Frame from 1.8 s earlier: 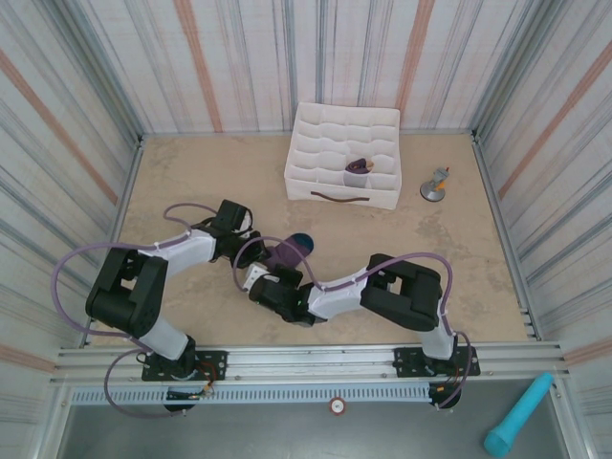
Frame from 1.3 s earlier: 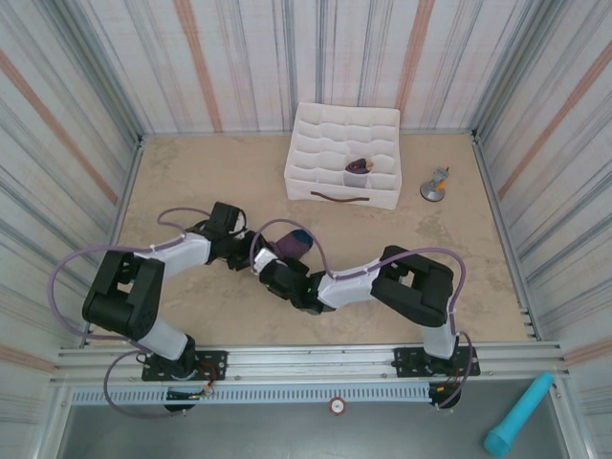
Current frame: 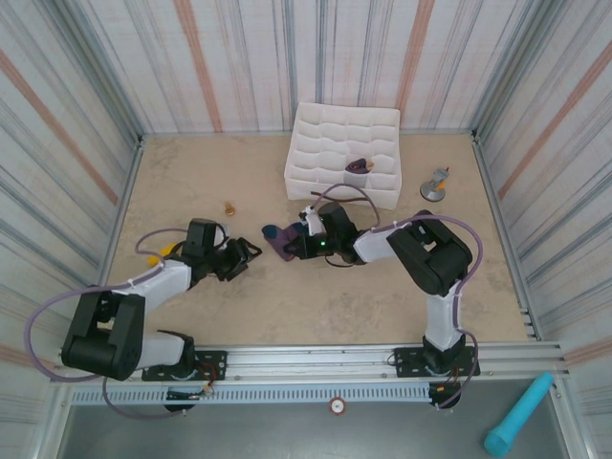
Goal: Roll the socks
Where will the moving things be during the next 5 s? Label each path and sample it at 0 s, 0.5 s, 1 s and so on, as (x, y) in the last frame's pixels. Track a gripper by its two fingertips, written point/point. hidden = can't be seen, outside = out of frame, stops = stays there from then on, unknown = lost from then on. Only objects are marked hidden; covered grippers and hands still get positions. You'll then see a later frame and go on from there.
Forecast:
purple sock with teal toe: (285, 240) (287, 239) (290, 238) (293, 241) (293, 245) (290, 251) (287, 257) (287, 256) (286, 252) (286, 249) (287, 247)
robot's left gripper: (248, 265)/(261, 252) (256, 261)/(272, 249) (266, 250)/(280, 241) (278, 240)/(285, 235) (277, 246)/(281, 243) (271, 257)/(276, 254) (271, 260)/(276, 257) (268, 261)/(277, 256) (250, 264)/(268, 253) (243, 267)/(258, 254) (247, 263)/(261, 250)
robot's right gripper: (287, 250)/(288, 250) (291, 249)/(293, 250) (292, 249)/(293, 249) (293, 249)/(294, 249) (297, 258)/(307, 259) (275, 286)/(292, 267) (274, 284)/(283, 265) (280, 269)/(281, 268) (282, 267)/(284, 265) (284, 264)/(286, 262) (283, 257)/(286, 255)

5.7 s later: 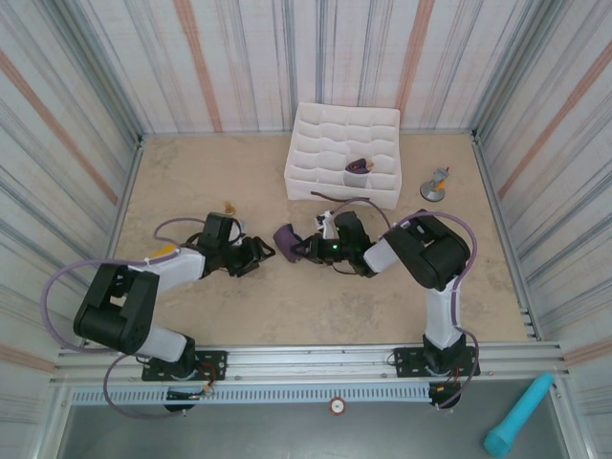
purple sock with teal toe: (289, 243) (292, 242) (295, 241) (298, 237) (299, 236) (298, 241) (296, 239) (293, 229) (294, 224) (297, 212) (299, 202)
robot's left gripper: (259, 264)/(274, 253) (267, 253)/(283, 242) (282, 243)/(296, 236) (290, 234)/(302, 229) (297, 230)/(300, 229) (297, 234)/(301, 233) (295, 229)/(299, 230) (291, 216)/(295, 218) (290, 219)/(295, 221) (291, 208)/(296, 210) (298, 191)/(303, 194)
robot's right gripper: (294, 251)/(295, 252) (299, 249)/(300, 251) (300, 248)/(301, 250) (302, 244)/(303, 246) (303, 244)/(304, 246) (318, 247)/(327, 256) (356, 228)/(372, 239) (401, 193)/(415, 203) (399, 199)/(407, 204) (402, 210)/(402, 210) (402, 217)/(404, 218)

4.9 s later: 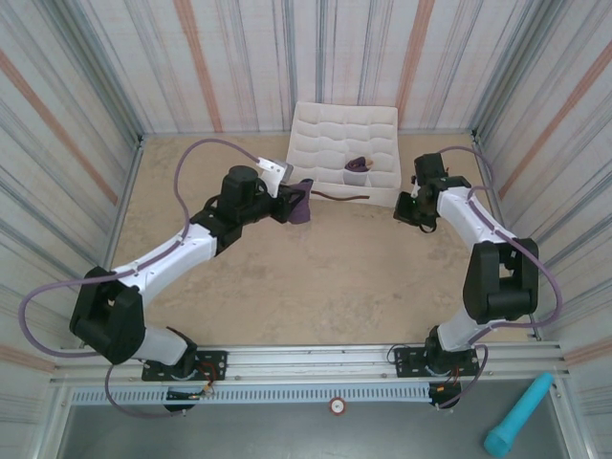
purple sock with teal toe: (299, 202) (299, 201) (299, 201) (300, 198) (310, 196) (321, 194) (325, 195) (327, 196) (326, 198) stops
white compartment organizer box: (342, 156) (342, 156) (342, 156) (351, 164) (344, 176) (336, 190) stops
rolled maroon and tan sock: (358, 165) (358, 165) (358, 165) (364, 176) (359, 188) (353, 202) stops
robot's left gripper: (298, 192)/(303, 194) (299, 191)/(304, 193) (298, 192)/(303, 194) (299, 188)/(304, 191) (310, 177)/(315, 181) (320, 180)/(324, 185) (329, 186)/(333, 191) (328, 187)/(332, 191) (326, 190)/(330, 195) (326, 189)/(331, 194) (325, 194)/(329, 199)
robot's right gripper: (402, 218)/(402, 218) (399, 182)/(418, 190) (400, 187)/(405, 189) (401, 202)/(401, 202) (395, 219)/(395, 219) (390, 219)/(403, 222) (386, 222)/(405, 229) (385, 228)/(404, 235) stops

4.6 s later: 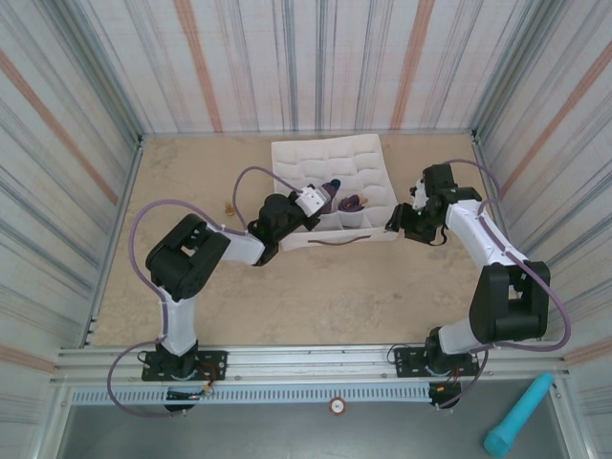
purple sock with teal toe: (326, 199) (325, 202) (325, 205) (325, 207) (325, 210) (323, 209) (319, 199) (313, 180) stops
white compartment organizer box: (335, 192) (335, 193) (334, 194) (334, 195) (334, 196) (333, 195) (329, 185) (322, 168) stops
rolled maroon and tan sock: (352, 205) (352, 205) (352, 206) (352, 207) (353, 208) (352, 207) (347, 195) (340, 176) stops
robot's left gripper: (325, 191)/(330, 196) (325, 195)/(329, 200) (323, 197)/(331, 207) (319, 195)/(333, 212) (312, 178)/(333, 201) (296, 164)/(323, 182) (242, 164)/(273, 173) (204, 182)/(235, 186) (194, 205)/(224, 208) (198, 215)/(227, 219) (194, 214)/(224, 217)
robot's right gripper: (386, 227)/(404, 235) (387, 227)/(404, 235) (388, 227)/(405, 234) (388, 227)/(405, 235) (385, 224)/(406, 232) (349, 244)/(374, 245) (321, 229)/(346, 230) (316, 210)/(340, 213) (361, 189)/(393, 191) (395, 213)/(428, 212) (413, 216)/(445, 221)

